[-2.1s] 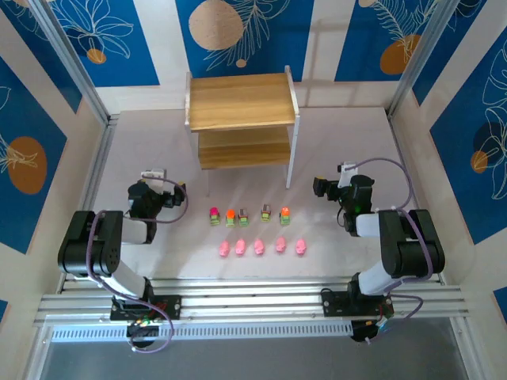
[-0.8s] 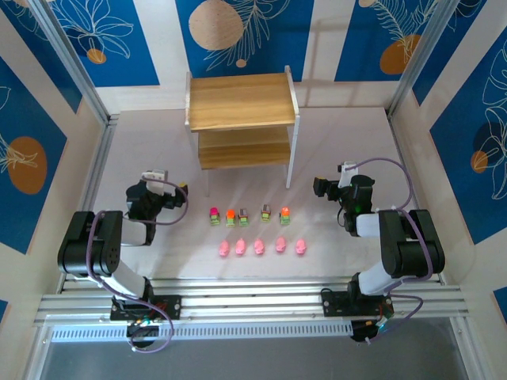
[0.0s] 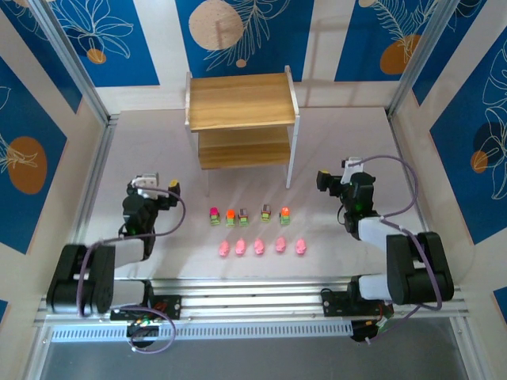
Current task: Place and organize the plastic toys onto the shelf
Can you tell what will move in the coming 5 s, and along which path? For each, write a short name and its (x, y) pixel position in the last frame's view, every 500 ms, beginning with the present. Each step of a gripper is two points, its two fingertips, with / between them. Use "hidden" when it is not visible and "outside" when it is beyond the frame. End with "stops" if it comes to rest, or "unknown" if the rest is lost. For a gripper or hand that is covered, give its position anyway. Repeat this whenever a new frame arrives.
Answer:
robot's left gripper: (145, 180)/(173, 181) (155, 181)/(186, 185) (159, 202)/(190, 207) (173, 212)/(200, 221) (184, 214)/(208, 225) (185, 214)/(209, 225) (186, 214)/(210, 225) stops
robot's right gripper: (324, 171)/(351, 172) (328, 159)/(358, 168) (299, 199)/(331, 198) (295, 230)/(323, 227) (298, 246)/(319, 246) (296, 249)/(315, 249) (297, 248)/(312, 249) (296, 247)/(309, 248) (297, 248)/(306, 248) (299, 246)/(306, 246) (295, 227)/(302, 227)

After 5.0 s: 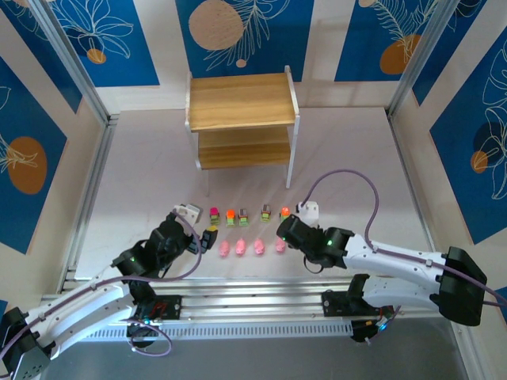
robot's right gripper: (295, 227)/(302, 227) (280, 202)/(287, 201) (271, 176)/(278, 176) (272, 159)/(279, 159) (272, 157)/(279, 156) (273, 153)/(281, 153) (272, 153)/(283, 153) (269, 153)/(284, 153) (271, 159)/(286, 159) (273, 191)/(289, 189) (277, 223)/(293, 221)

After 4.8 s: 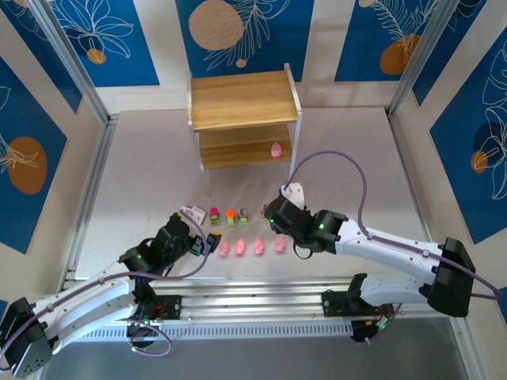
robot's right gripper: (277, 212)/(293, 210) (276, 239)/(291, 238) (277, 247)/(292, 246) (275, 246)/(290, 245) (274, 243)/(288, 243) (276, 243)/(286, 243) (281, 242)/(286, 242) (280, 225)/(285, 225) (273, 200)/(279, 200) (268, 177)/(273, 176) (261, 163)/(266, 162)

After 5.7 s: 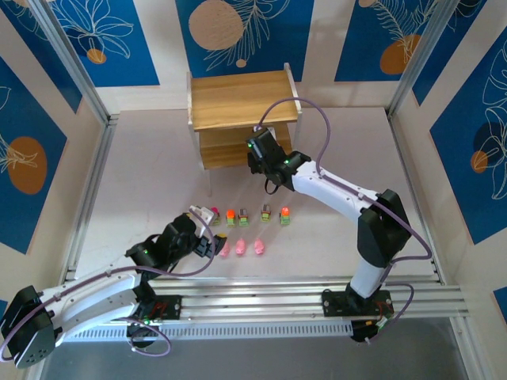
robot's left gripper: (200, 219)/(222, 234) (200, 219)/(222, 234) (200, 219)/(222, 234) (200, 219)/(222, 234) (200, 219)/(222, 234) (200, 219)/(222, 234) (200, 219)/(222, 234) (200, 219)/(222, 234) (205, 223)/(226, 239) (209, 223)/(229, 241) (210, 224)/(230, 242)
robot's right gripper: (259, 155)/(264, 154) (260, 153)/(265, 153) (261, 150)/(266, 150) (260, 151)/(269, 150) (261, 150)/(272, 150) (262, 150)/(275, 150) (265, 156)/(278, 155) (263, 182)/(276, 180) (263, 222)/(276, 220) (264, 243)/(277, 241) (259, 248)/(271, 246)

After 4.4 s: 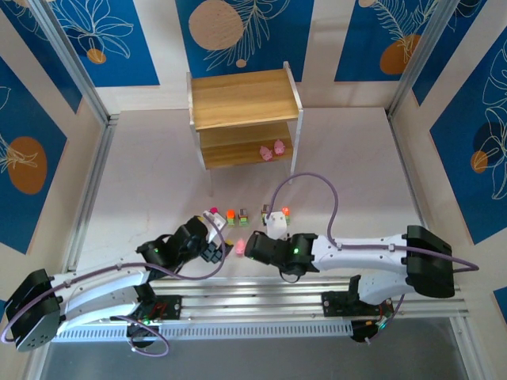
robot's right gripper: (264, 240)/(277, 238) (260, 247)/(272, 245) (257, 246)/(269, 244) (256, 249)/(270, 246) (258, 244)/(270, 242) (258, 245)/(269, 243) (259, 245)/(270, 243) (261, 242)/(268, 241) (265, 225)/(271, 224) (262, 185)/(268, 184) (254, 167)/(260, 165)

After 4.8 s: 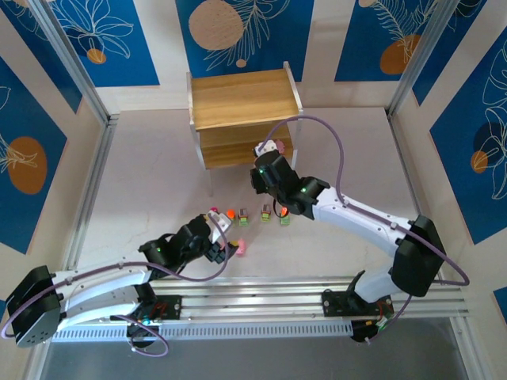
robot's left gripper: (215, 222)/(235, 241) (215, 221)/(235, 241) (215, 221)/(235, 241) (215, 221)/(235, 240) (215, 221)/(235, 240) (215, 221)/(235, 240) (215, 221)/(235, 240) (214, 220)/(234, 240) (209, 218)/(233, 236) (218, 228)/(244, 237) (229, 238)/(253, 242)
robot's right gripper: (257, 170)/(263, 168) (251, 163)/(257, 161) (246, 160)/(252, 158) (247, 159)/(254, 157) (247, 156)/(256, 154) (246, 157)/(257, 153) (246, 153)/(259, 149) (249, 160)/(262, 155) (267, 183)/(281, 178) (288, 212)/(302, 208) (299, 223)/(315, 220)

